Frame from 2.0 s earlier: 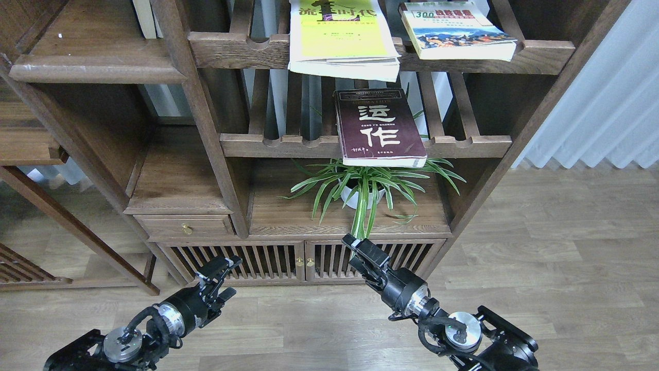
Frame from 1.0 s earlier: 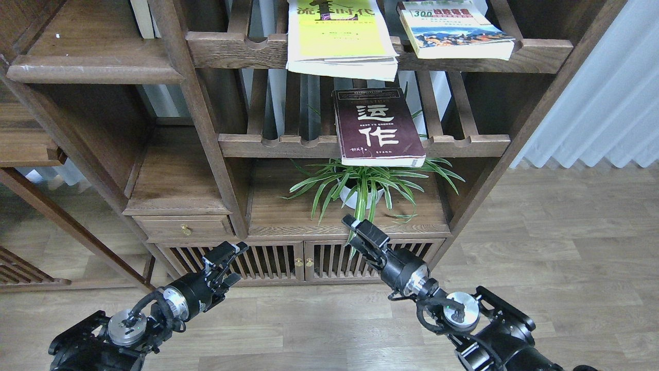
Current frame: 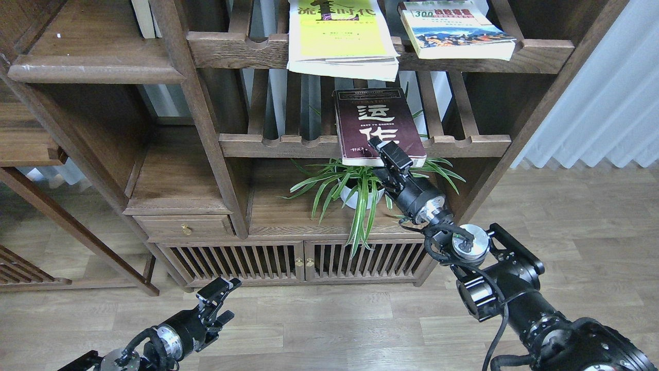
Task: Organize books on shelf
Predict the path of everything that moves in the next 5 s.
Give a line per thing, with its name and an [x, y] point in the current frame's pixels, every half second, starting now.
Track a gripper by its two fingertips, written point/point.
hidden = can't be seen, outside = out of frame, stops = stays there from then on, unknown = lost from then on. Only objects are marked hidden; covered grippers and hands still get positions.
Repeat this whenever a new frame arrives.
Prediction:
maroon book with white characters: [379, 127] [379, 127] [379, 125] [379, 117] [362, 120] [384, 151] [383, 205] [348, 222] [327, 228] [340, 247] [336, 266]
robot's left gripper: [231, 288]/[259, 310] [229, 292]/[257, 314] [229, 294]/[257, 316] [229, 295]/[257, 317] [229, 296]/[257, 318] [240, 286]/[267, 309] [269, 274]/[295, 301] [286, 262]/[312, 291] [283, 278]/[309, 307] [252, 273]/[279, 300] [260, 254]/[289, 280]
robot's right gripper: [391, 143]/[357, 164] [391, 135]/[364, 151] [392, 134]/[375, 143] [383, 128]/[381, 129] [369, 134]/[367, 135] [397, 164]/[395, 166] [400, 225]/[399, 226] [356, 232]/[355, 233] [343, 243]/[342, 245] [353, 265]/[351, 266] [347, 272]/[345, 274]

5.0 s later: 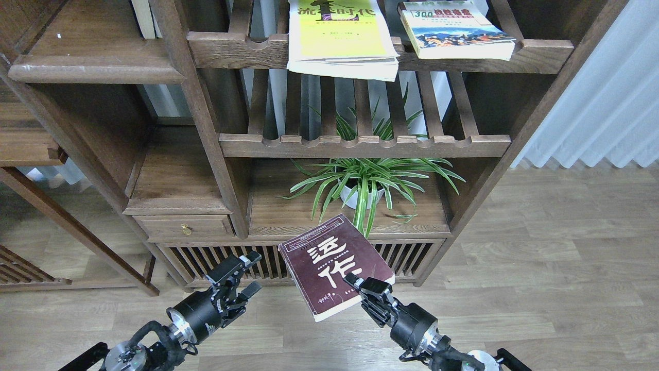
maroon book with white characters: [336, 267] [328, 232] [307, 223] [301, 232] [300, 240] [299, 248] [225, 263] [150, 237] [94, 189] [49, 135] [2, 53]
robot's left gripper: [261, 253]/[290, 279] [275, 242]/[305, 266] [273, 232]/[304, 256] [284, 225]/[308, 245] [294, 237]/[296, 238] [293, 248]/[294, 249] [214, 267]/[216, 269] [137, 234]/[139, 237] [90, 174]/[92, 178] [30, 116]/[33, 121] outside
robot's right gripper: [346, 272]/[345, 273] [341, 243]/[339, 244] [322, 234]/[320, 236] [310, 248]/[308, 250] [310, 249]/[308, 251] [327, 239]/[310, 259] [373, 260]/[346, 284] [380, 265]/[352, 290] [381, 261]/[352, 286] [380, 256]/[352, 280] [380, 253]/[352, 278]

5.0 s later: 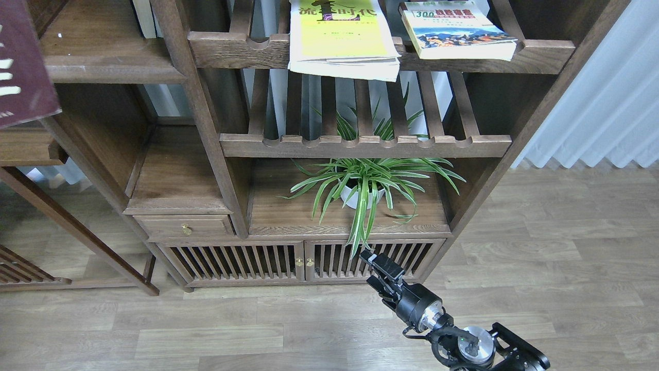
maroon book with white characters: [2, 54] [19, 27] [20, 2] [44, 2] [58, 0] [78, 0] [76, 3] [73, 6] [70, 8] [78, 7] [90, 6]

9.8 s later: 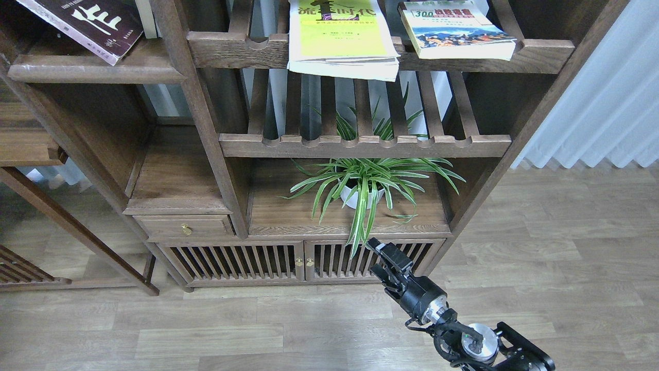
robot's left gripper: outside outside outside outside outside outside/[497, 38] outside/[472, 76] [434, 10]/[448, 92] [394, 66]/[415, 133] [332, 150]/[359, 197] [289, 202]/[319, 237]
robot's right gripper: [386, 242]/[356, 264] [386, 238]/[356, 261] [386, 237]/[356, 259] [390, 234]/[359, 255] [392, 233]/[361, 254] [406, 210]/[373, 227] [418, 198]/[384, 213] [420, 198]/[385, 213] [420, 198]/[386, 213] [417, 184]/[382, 200] [433, 136]/[395, 155]

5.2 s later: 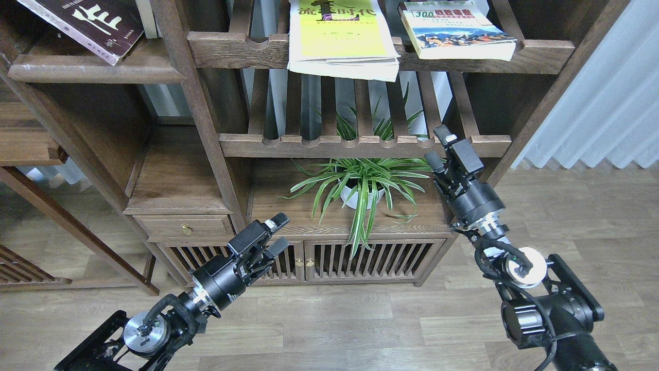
white book with landscape photo: [456, 28] [456, 28] [456, 28] [456, 28] [456, 28] [456, 28] [456, 28] [456, 28] [456, 28] [445, 19] [445, 10]
robot's left gripper: [282, 215]/[313, 248] [279, 224]/[309, 257] [275, 227]/[305, 260] [267, 231]/[296, 264] [266, 233]/[296, 266] [264, 241]/[293, 273] [261, 245]/[290, 276] [257, 244]/[286, 275] [255, 241]/[285, 271] [251, 241]/[280, 271] [246, 240]/[276, 269]
robot's right gripper: [454, 130]/[414, 146] [517, 103]/[471, 115] [530, 76]/[482, 92] [534, 48]/[482, 69] [543, 33]/[489, 59] [520, 34]/[469, 60] [496, 28]/[448, 57] [484, 25]/[437, 50] [487, 15]/[445, 36] [476, 4]/[462, 11] outside

